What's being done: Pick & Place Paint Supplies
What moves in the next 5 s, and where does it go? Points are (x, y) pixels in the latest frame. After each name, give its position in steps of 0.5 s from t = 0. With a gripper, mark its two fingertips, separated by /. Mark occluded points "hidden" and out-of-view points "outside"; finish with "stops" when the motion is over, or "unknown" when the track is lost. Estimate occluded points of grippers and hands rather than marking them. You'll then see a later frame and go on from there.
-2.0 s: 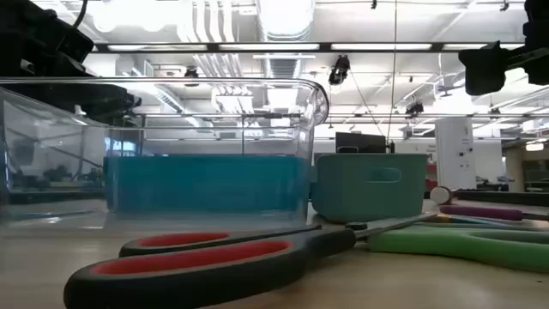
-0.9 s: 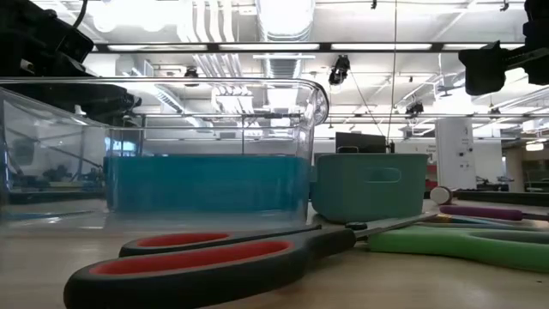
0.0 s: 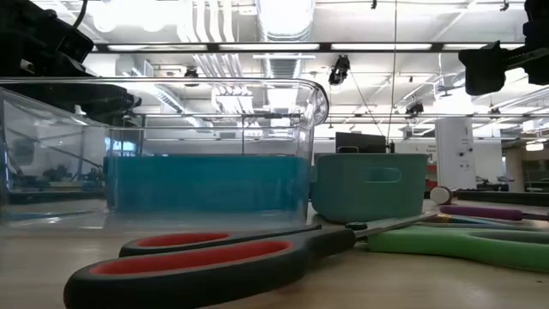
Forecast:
robot's left gripper: (140, 94)/(126, 86) (140, 94)/(126, 86) (140, 94)/(126, 86) (141, 96)/(129, 85) (142, 98)/(132, 82) (148, 81)/(141, 68) outside outside outside outside outside
robot's right gripper: (524, 31)/(460, 57) (524, 31)/(460, 57) (523, 30)/(460, 56) outside outside outside outside/(419, 2) (379, 35)/(374, 39) (355, 93)/(353, 94) (354, 113)/(351, 115) (345, 133)/(344, 133)

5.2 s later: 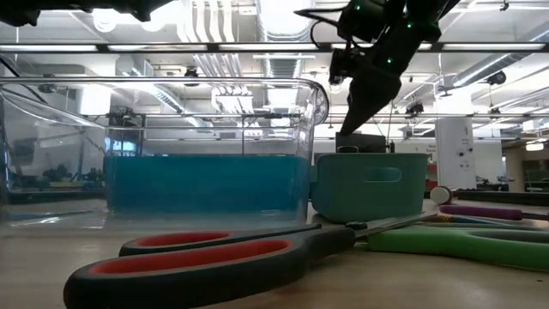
black paint bottle with white cap: (347, 178) (347, 178) (347, 178) (340, 144) (326, 88) (302, 1) (300, 0) hidden hidden hidden hidden
robot's right gripper: (341, 135)/(341, 137) (343, 154)/(342, 155) (343, 158)/(343, 159) (339, 152)/(339, 153) (322, 50)/(322, 57) outside outside outside outside stops

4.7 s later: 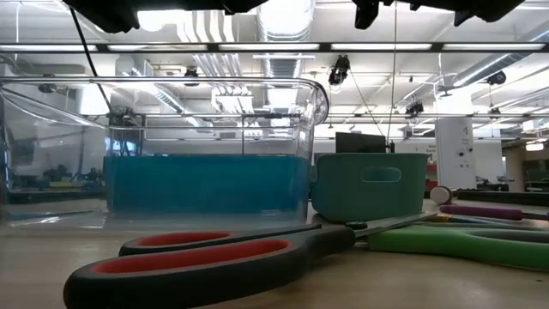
black paint bottle with white cap: hidden hidden (311, 2) (328, 0) (315, 16) (331, 53) (354, 38) (378, 8) (398, 1) stops
robot's left gripper: outside outside outside outside outside (312, 42)/(308, 35) (334, 20)/(332, 13) outside outside outside outside
robot's right gripper: outside outside outside outside outside outside outside outside/(389, 1) outside/(388, 2) stops

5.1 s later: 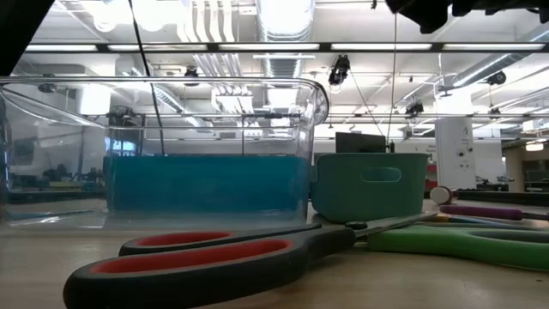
black paint bottle with white cap: (400, 0) (400, 0) hidden hidden (363, 2) (369, 75) (366, 100) (363, 125) (362, 137) (353, 144) (346, 152)
robot's left gripper: outside outside outside outside outside (369, 45)/(370, 35) (363, 79)/(367, 72) (359, 100)/(363, 93) (361, 101)/(365, 95) (352, 111)/(356, 106) (348, 115)/(352, 109)

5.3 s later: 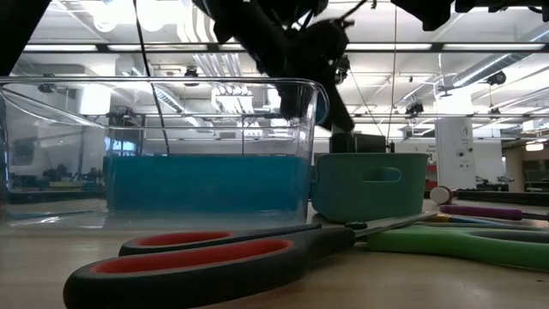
black paint bottle with white cap: (342, 157) (337, 162) (332, 166) stops
robot's left gripper: (343, 127)/(348, 122) (340, 127)/(345, 122) (331, 131)/(336, 127) (330, 138)/(334, 134) (327, 139)/(338, 131) (337, 108)/(349, 94) (290, 38)/(283, 21) (261, 28)/(244, 16) (255, 22)/(232, 10) (251, 19)/(224, 7) (250, 18)/(223, 6)
robot's right gripper: outside outside outside outside outside outside (414, 25)/(400, 47) (434, 80)/(415, 78) (465, 154)/(421, 143) (466, 180)/(420, 172) (464, 192)/(419, 184)

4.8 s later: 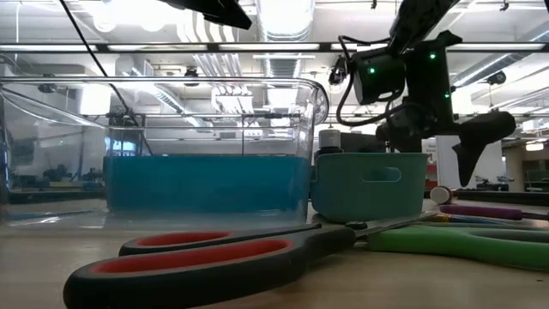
red paint bottle with white cap: (442, 195) (442, 195) (442, 195) (442, 195) (443, 195) (443, 195) (429, 165) (405, 115) (382, 65) (366, 12) (359, 8)
robot's left gripper: (250, 18)/(223, 6) (250, 18)/(223, 6) (251, 17)/(224, 5) (251, 17)/(223, 4) (250, 16)/(222, 3) (250, 16)/(221, 2) (249, 13)/outside (248, 10)/outside (247, 11)/outside outside outside
robot's right gripper: (463, 186)/(419, 179) (459, 197)/(415, 186) (457, 199)/(415, 189) (460, 199)/(418, 190) (454, 199)/(417, 191) (458, 204)/(432, 199) (453, 204)/(428, 198) (438, 196)/(426, 193) (371, 69)/(368, 70) outside outside/(358, 6)

